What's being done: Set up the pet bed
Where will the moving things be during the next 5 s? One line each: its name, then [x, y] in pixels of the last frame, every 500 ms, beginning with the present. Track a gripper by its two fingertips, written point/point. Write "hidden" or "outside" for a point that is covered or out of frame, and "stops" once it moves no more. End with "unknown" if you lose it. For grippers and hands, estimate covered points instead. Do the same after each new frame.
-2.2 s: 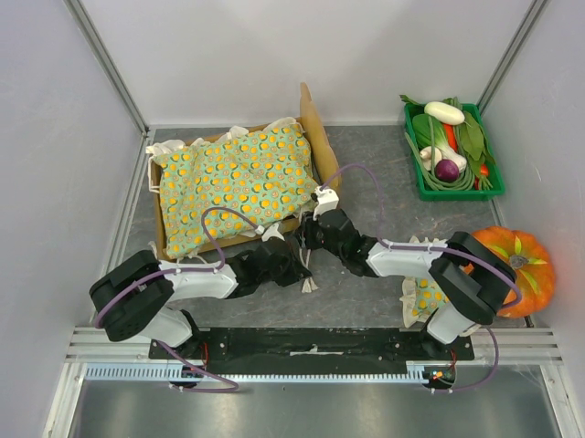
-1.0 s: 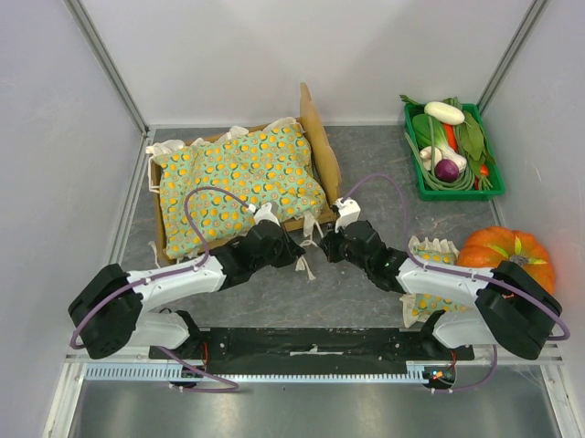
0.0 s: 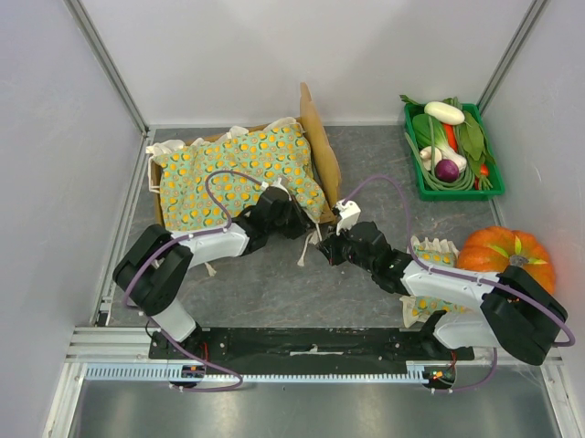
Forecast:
robot's left gripper: [319, 226]/[319, 226] [325, 225]/[325, 225] [327, 234]/[327, 234] [330, 240]/[330, 240] [330, 240]/[330, 240] [330, 240]/[330, 240] [325, 242]/[330, 240] [305, 249]/[317, 247] [295, 253]/[310, 254] [299, 250]/[309, 251] [302, 251]/[302, 251]
robot's right gripper: [316, 246]/[316, 246] [313, 245]/[313, 245] [312, 243]/[318, 240] [322, 241]/[333, 236] [324, 256]/[336, 253] [323, 249]/[328, 247] [329, 248]/[329, 248] [332, 246]/[332, 246] stops

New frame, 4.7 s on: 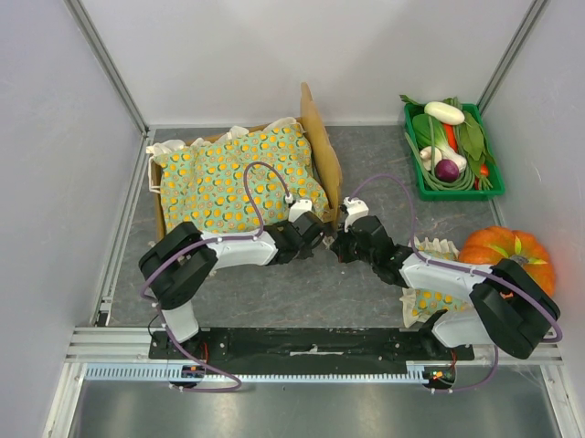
robot's left gripper: [303, 248]/[304, 248] [290, 255]/[290, 255] [262, 260]/[262, 260] [246, 266]/[246, 266] [238, 270]/[238, 270] [227, 267]/[256, 263] [221, 227]/[255, 221] [200, 218]/[233, 208] [196, 219]/[229, 210] [195, 222]/[228, 213] [194, 223]/[227, 214]
robot's right gripper: [331, 246]/[331, 246] [343, 235]/[343, 235] [357, 216]/[357, 216] [359, 205]/[359, 205] [359, 207]/[359, 207] [353, 221]/[374, 221] [328, 210]/[351, 217] [289, 227]/[308, 240] [274, 222]/[290, 236] [270, 220]/[280, 230] [304, 213]/[304, 213]

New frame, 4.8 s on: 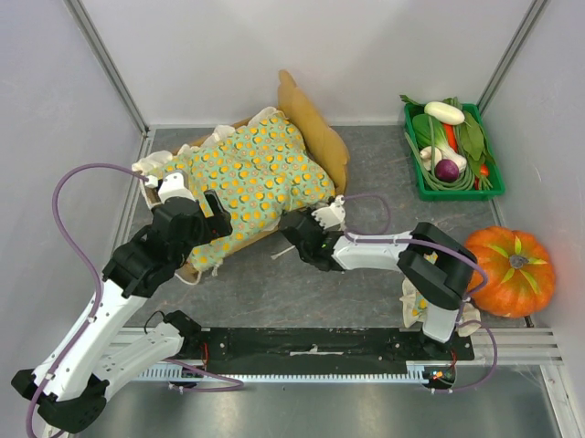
wooden pet bed frame: [250, 183] [270, 190] [283, 194] [282, 194] [282, 194] [282, 192] [280, 188] [272, 191] [276, 189] stops
large lemon-print mattress with ties: [239, 187] [265, 196] [281, 201] [281, 201] [280, 202] [284, 199] [289, 196] [286, 198] [290, 195] [294, 193] [294, 193]
robot's left gripper: [195, 223]/[227, 214] [194, 223]/[228, 214] [186, 212]/[219, 202] [177, 203]/[200, 186] [194, 219]/[213, 203] [207, 232]/[225, 220] [240, 259]/[260, 251] [270, 276]/[290, 270] [257, 269]/[278, 263] [238, 247]/[262, 241] [250, 199]/[280, 199]
robot's right gripper: [288, 217]/[288, 217] [334, 200]/[334, 200] [343, 188]/[349, 187] [337, 196]/[365, 196] [350, 208]/[376, 218] [344, 206]/[371, 207] [338, 168]/[365, 166] [308, 171]/[331, 165] [340, 155]/[367, 153] [347, 133]/[372, 133] [310, 188]/[328, 186]

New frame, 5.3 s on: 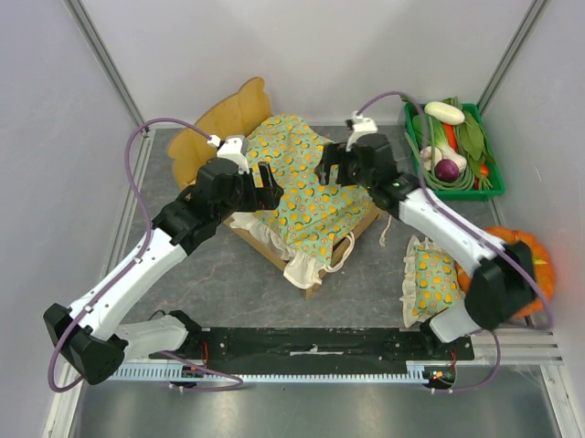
wooden pet bed frame: [279, 188] [279, 188] [279, 188] [280, 188] [279, 212] [286, 205] [293, 195] [299, 187] stops
large lemon-print mattress with ties: [294, 193] [294, 193] [294, 193] [296, 193] [289, 210] [296, 202] [303, 192] [309, 183] stops
robot's left gripper: [252, 191]/[281, 190] [242, 190]/[272, 189] [238, 195]/[268, 194] [235, 197]/[265, 196] [230, 201]/[260, 200] [223, 203]/[253, 202] [218, 200]/[250, 198] [218, 204]/[250, 202] [186, 236]/[214, 222] [182, 246]/[210, 230] [182, 246]/[210, 230]
robot's right gripper: [318, 170]/[345, 167] [374, 216]/[398, 228] [366, 216]/[389, 228] [366, 218]/[369, 220] [371, 201]/[371, 201] [365, 172]/[365, 172] [372, 168]/[372, 168] [381, 157]/[405, 158] [287, 170]/[309, 161] [238, 228]/[255, 220] [236, 225]/[243, 223]

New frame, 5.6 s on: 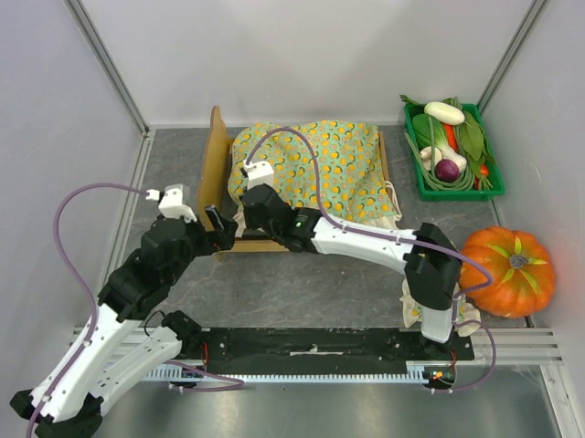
robot's left gripper: [206, 227]/[236, 223] [224, 213]/[252, 212] [236, 222]/[248, 221] [248, 210]/[260, 209] [247, 200]/[252, 199] [244, 196]/[244, 196] [240, 201]/[240, 201] [248, 227]/[248, 227] [240, 239]/[250, 240] [238, 219]/[249, 218] [246, 207]/[259, 207]
robot's right gripper: [248, 206]/[248, 206] [271, 182]/[271, 182] [274, 177]/[274, 177] [274, 176]/[274, 176] [274, 177]/[274, 177] [272, 178]/[272, 178] [271, 180]/[271, 180] [268, 184]/[268, 184] [269, 191]/[269, 191] stops

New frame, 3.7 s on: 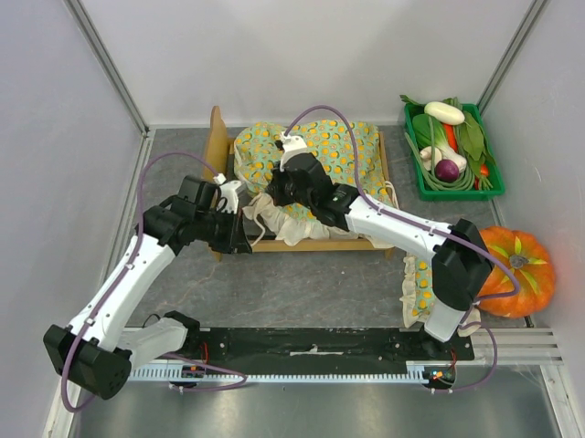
robot's left gripper: [250, 250]/[251, 251] [236, 224]/[246, 224] [242, 216]/[255, 215] [253, 204]/[256, 204] [246, 196]/[246, 196] [240, 222]/[240, 222] [241, 228]/[241, 228] [228, 234]/[249, 235] [197, 213]/[227, 213] [191, 224]/[224, 221] [197, 228]/[229, 224]
robot's right gripper: [268, 188]/[268, 188] [270, 190]/[270, 190] [270, 188]/[270, 188] [271, 189]/[271, 189] [271, 189]/[271, 189] [268, 190]/[268, 190] [265, 193]/[265, 193] [261, 200]/[261, 200] [246, 216]/[246, 216] [233, 231]/[235, 230] [247, 244]/[267, 229]

